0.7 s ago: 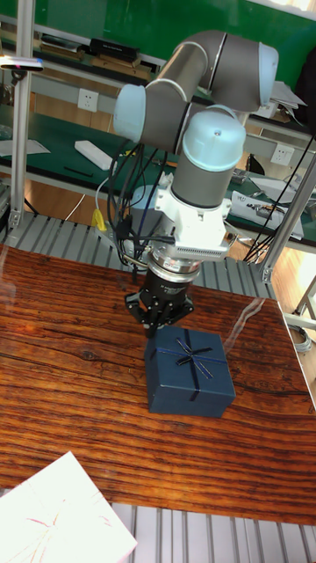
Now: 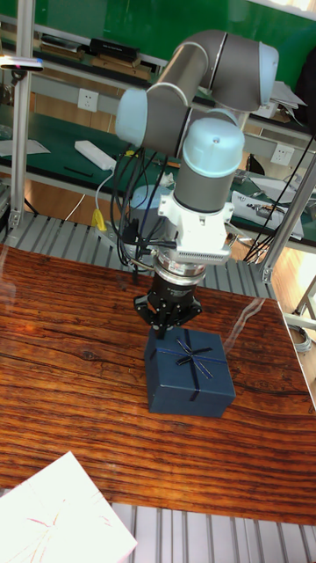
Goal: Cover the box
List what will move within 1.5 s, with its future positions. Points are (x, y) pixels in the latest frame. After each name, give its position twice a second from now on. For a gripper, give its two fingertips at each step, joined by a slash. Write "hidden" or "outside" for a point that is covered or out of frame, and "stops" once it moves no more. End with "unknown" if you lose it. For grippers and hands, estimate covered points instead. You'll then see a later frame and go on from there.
black robot gripper: (158, 338)/(161, 339) (153, 341)/(156, 342) (145, 341)/(148, 342) (142, 340)/(145, 341)

